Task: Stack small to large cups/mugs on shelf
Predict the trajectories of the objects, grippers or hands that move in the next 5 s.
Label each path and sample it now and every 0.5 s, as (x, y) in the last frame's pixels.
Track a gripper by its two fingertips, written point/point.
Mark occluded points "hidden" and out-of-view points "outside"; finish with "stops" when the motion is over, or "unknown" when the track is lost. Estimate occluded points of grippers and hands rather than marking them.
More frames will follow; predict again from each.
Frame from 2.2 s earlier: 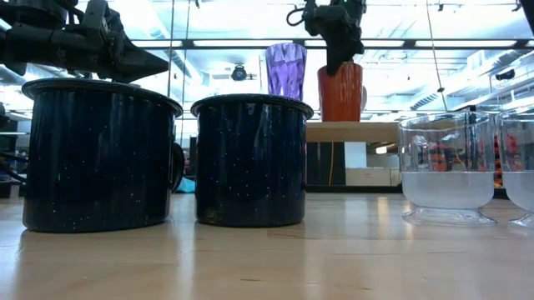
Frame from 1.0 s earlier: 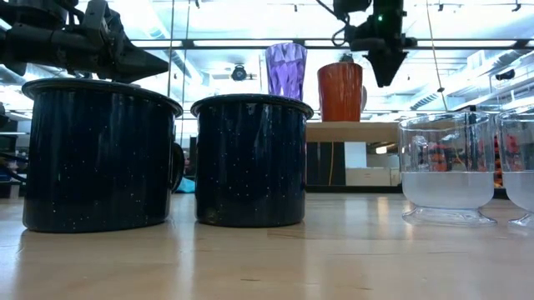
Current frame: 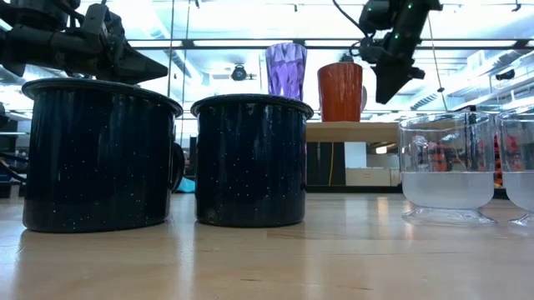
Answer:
orange cup: (340, 92) (340, 92) (337, 92) (337, 92) (337, 92) (336, 92) (334, 92) (333, 92) (331, 92) stops
robot's right gripper: (377, 103)/(382, 105) (364, 103)/(369, 105) (358, 100)/(362, 102) (364, 103)/(368, 104) (355, 99)/(359, 101) (352, 97)/(356, 99) (350, 96)/(353, 98) (350, 95)/(353, 98) (347, 94)/(351, 96) (347, 94)/(350, 96) (371, 88)/(375, 91)

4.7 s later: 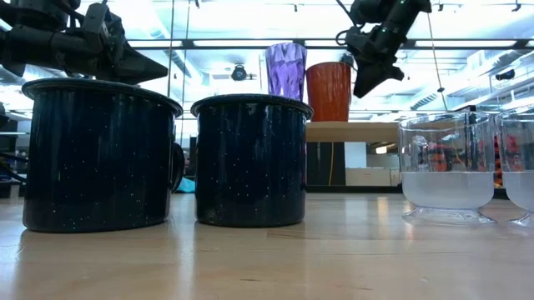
dark blue speckled mug: (251, 160) (251, 160) (251, 160) (251, 160) (251, 160) (251, 160) (251, 160) (258, 158) (292, 147) (326, 136) (362, 118)
robot's left gripper: (166, 72)/(166, 71) (166, 73)/(166, 72) (165, 74)/(164, 73) (162, 77)/(162, 76) (162, 77)/(162, 76) (161, 78)/(161, 78) stops
robot's right gripper: (355, 95)/(359, 98) (375, 79)/(378, 83) (349, 33)/(350, 40) (309, 33)/(309, 50) (252, 12)/(252, 41) (243, 64)/(243, 83) (270, 122)/(264, 132) (260, 128)/(258, 132) (286, 120)/(285, 121) (323, 109)/(323, 110) (364, 99)/(363, 99)

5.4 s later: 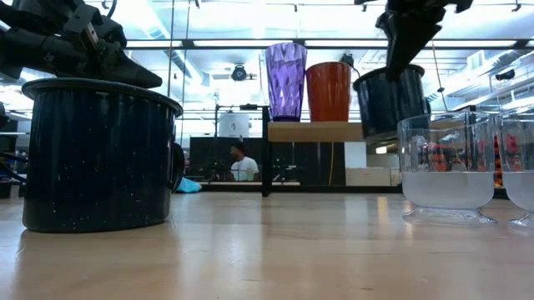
dark blue speckled mug: (391, 103) (387, 82) (393, 80) (389, 92) (383, 97) stops
robot's right gripper: (390, 79)/(390, 79) (392, 61)/(391, 60) (398, 61)/(397, 61) (390, 76)/(389, 76) (384, 84)/(383, 83) (384, 90)/(381, 87) (380, 89)/(377, 86) (375, 85)/(371, 80) (385, 63)/(390, 62) (416, 72)/(427, 72) (428, 90)/(434, 87)

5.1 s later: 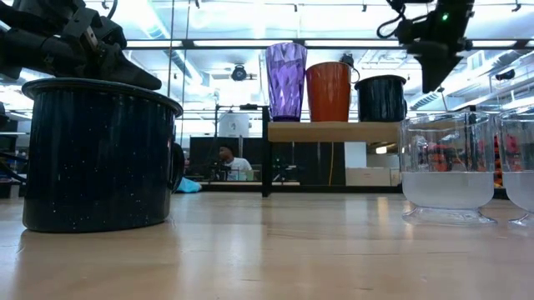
robot's right gripper: (426, 94)/(432, 91) (412, 96)/(416, 95) (404, 94)/(407, 93) (401, 92)/(404, 91) (415, 99)/(418, 99) (396, 95)/(400, 97) (392, 98)/(396, 98) (390, 98)/(394, 98) (374, 97)/(379, 98) (376, 100)/(380, 100) (396, 107)/(400, 107)

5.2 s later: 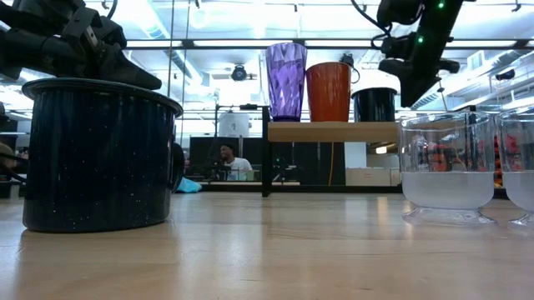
robot's left gripper: (160, 84)/(160, 83) (160, 84)/(160, 83) (160, 84)/(160, 83) (160, 84)/(160, 83) (160, 84)/(160, 83) (163, 73)/(163, 73) (164, 67)/(164, 66) stops
robot's right gripper: (404, 107)/(408, 107) (392, 103)/(396, 103) (390, 104)/(394, 104) (383, 102)/(387, 102) (377, 101)/(381, 101) (391, 106)/(394, 106) (383, 119)/(388, 119) (375, 115)/(385, 116) (370, 111)/(382, 112) (369, 110)/(381, 110) (371, 107)/(380, 111)

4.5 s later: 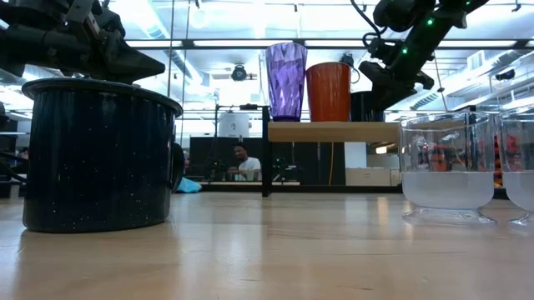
robot's left gripper: (164, 68)/(164, 68) (162, 67)/(162, 66) (144, 61)/(144, 60) (144, 47)/(142, 45) (164, 54)/(164, 52) stops
robot's right gripper: (369, 110)/(381, 110) (371, 107)/(380, 111) (355, 64)/(360, 76) (294, 32)/(297, 48) (268, 50)/(274, 68) (220, 32)/(229, 48) (186, 31)/(199, 49) (158, 31)/(174, 50) (117, 23)/(139, 46) (131, 39)/(152, 59) (161, 76)/(185, 94)

